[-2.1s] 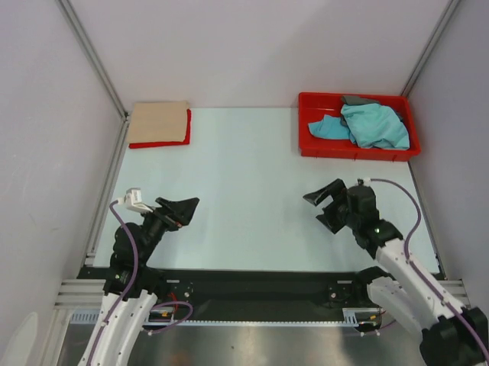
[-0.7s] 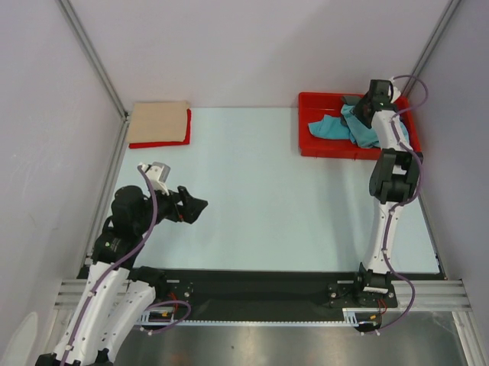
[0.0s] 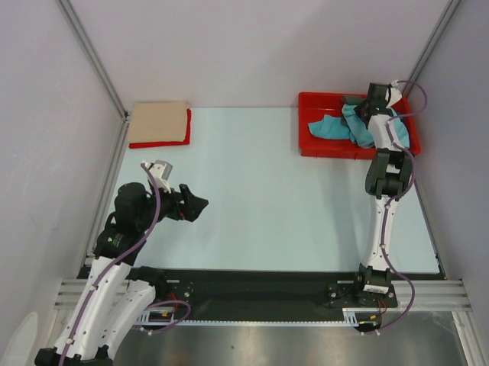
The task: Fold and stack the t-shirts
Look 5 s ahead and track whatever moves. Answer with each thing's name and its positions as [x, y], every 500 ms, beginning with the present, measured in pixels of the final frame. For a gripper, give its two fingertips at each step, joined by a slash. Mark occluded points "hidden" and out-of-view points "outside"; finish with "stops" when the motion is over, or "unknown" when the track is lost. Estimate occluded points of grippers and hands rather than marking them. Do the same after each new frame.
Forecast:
mint green t-shirt: [375, 127] [373, 115] [400, 58] [336, 147] [284, 217] [284, 217] [284, 217] [285, 214] [280, 220] [269, 222] [263, 193]
robot's left gripper: [186, 195]/[207, 200] [187, 195]/[207, 199] [186, 197]/[204, 198] [174, 194]/[193, 194] [207, 221]/[227, 220] [229, 241]/[248, 242] [235, 242]/[250, 243] [243, 231]/[243, 231] [233, 208]/[233, 208] [219, 220]/[219, 220] [218, 167]/[218, 167]
robot's right gripper: [360, 111]/[362, 114] [377, 90]/[377, 90] outside [269, 126]/[277, 131] [310, 201]/[330, 210] [319, 243]/[330, 251] [316, 242]/[328, 249] [324, 234]/[324, 234] [334, 206]/[334, 206] [338, 201]/[338, 201] [306, 138]/[306, 138]

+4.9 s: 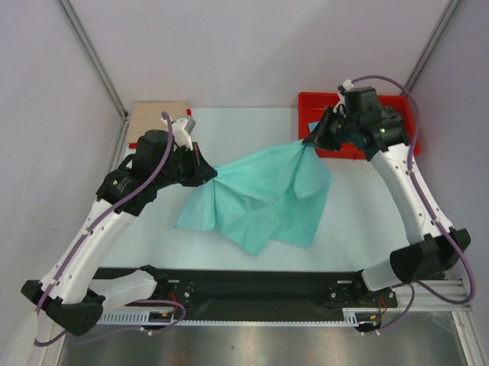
mint green t-shirt: [262, 197] [267, 181] [258, 197] [252, 202] [250, 201] [250, 201] [253, 196] stops
robot's left gripper: [216, 172]/[216, 172] [212, 176]/[212, 176] [207, 181]/[207, 181] [178, 181]/[201, 174] [198, 243]/[218, 237] [191, 240]/[206, 230] [203, 207]/[217, 201] [185, 215]/[204, 206] [172, 235]/[182, 228] [176, 238]/[185, 231] [181, 234]/[181, 234]
robot's right gripper: [305, 142]/[305, 142] [335, 152]/[335, 152] [316, 150]/[316, 150] [290, 146]/[301, 149] [306, 220]/[315, 222] [307, 225]/[313, 227] [320, 225]/[326, 229] [312, 227]/[319, 233] stops

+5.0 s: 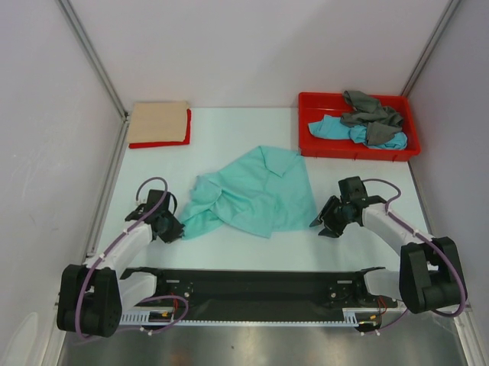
mint green t-shirt: [254, 195] [254, 196] [255, 193] [257, 189] [260, 164] [256, 144] [240, 135] [236, 151] [234, 159] [233, 205] [240, 236]
robot's left gripper: [181, 235]/[181, 234] [182, 237]/[182, 237] [183, 237]/[183, 237] [180, 189]/[180, 189] [149, 96]/[149, 96] [148, 80]/[148, 80] [134, 49]/[134, 49] [130, 32]/[130, 32] [128, 58]/[128, 58] [119, 148]/[119, 148] [161, 116]/[161, 116]
robot's right gripper: [311, 225]/[319, 233] [309, 225]/[315, 232] [312, 225]/[312, 225] [320, 195]/[320, 195] [340, 123]/[340, 123] [370, 88]/[370, 88] [362, 98]/[362, 98] [364, 93]/[364, 93] [369, 109]/[369, 109] [375, 166]/[375, 166] [343, 166]/[343, 166]

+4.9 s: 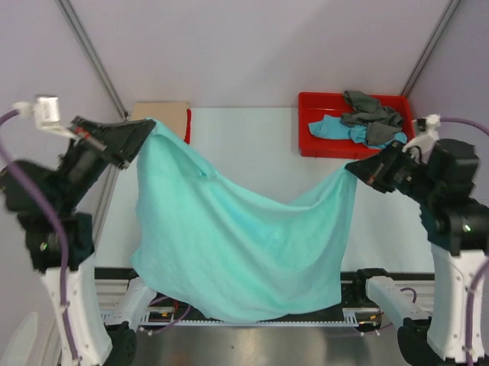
mint green t-shirt: [238, 239] [252, 219] [250, 204] [247, 166] [252, 142] [240, 186] [255, 212] [271, 209] [272, 211] [273, 215] [273, 219]
robot's left gripper: [153, 116]/[153, 116] [194, 137]/[194, 137] [200, 112]/[200, 112] [189, 83]/[189, 83] [148, 62]/[148, 62] [126, 59]/[126, 59] [215, 107]/[215, 107] [222, 119]/[222, 119] [220, 137]/[220, 137] [218, 155]/[218, 155] [214, 172]/[214, 172]
robot's right gripper: [348, 164]/[348, 164] [335, 158]/[335, 158] [331, 153]/[331, 153] [340, 129]/[340, 129] [372, 127]/[372, 127] [382, 125]/[382, 125] [341, 151]/[341, 151] [336, 152]/[336, 152] [345, 157]/[345, 157] [347, 164]/[347, 164] [352, 176]/[352, 176]

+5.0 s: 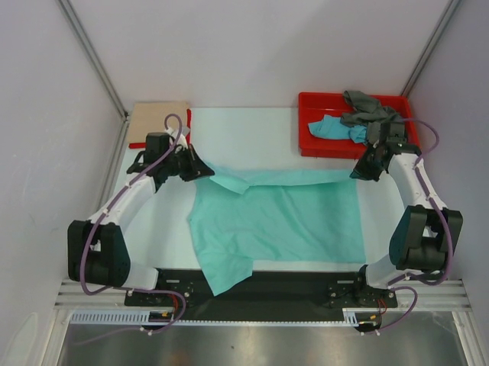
robot's left gripper: [214, 173]/[214, 173] [212, 188]/[212, 188] [200, 196]/[212, 191] [193, 177]/[203, 174] [195, 178]/[205, 174] [200, 173]/[207, 170] [207, 188]/[214, 185] [200, 191]/[208, 188] [200, 192]/[205, 190] [201, 199]/[206, 197] [205, 206]/[209, 205]
robot's right gripper: [353, 176]/[353, 176] [353, 188]/[353, 188] [351, 195]/[361, 200] [350, 185]/[363, 193] [350, 179]/[360, 185] [348, 185]/[356, 190] [344, 201]/[354, 209] [342, 208]/[351, 216] stops

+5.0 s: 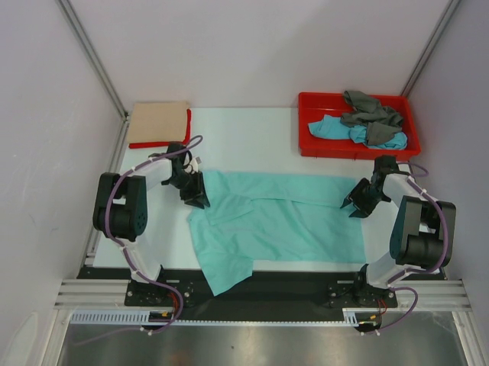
robot's left gripper: [205, 207]/[209, 205] [205, 209]/[210, 208] [208, 207]/[208, 207] [210, 206]/[210, 206] [210, 202]/[210, 202] [209, 161]/[209, 161] [208, 148]/[208, 148] [205, 150]/[205, 150] [205, 169]/[205, 169] [206, 181]/[206, 181] [203, 187]/[203, 187]
robot's right gripper: [342, 207]/[350, 215] [342, 207]/[350, 215] [343, 209]/[349, 215] [345, 206]/[352, 212] [350, 205]/[351, 206] [356, 173]/[356, 173] [354, 161]/[354, 161] [352, 158]/[352, 158] [353, 170]/[353, 170] [356, 177]/[356, 177] [354, 186]/[354, 186]

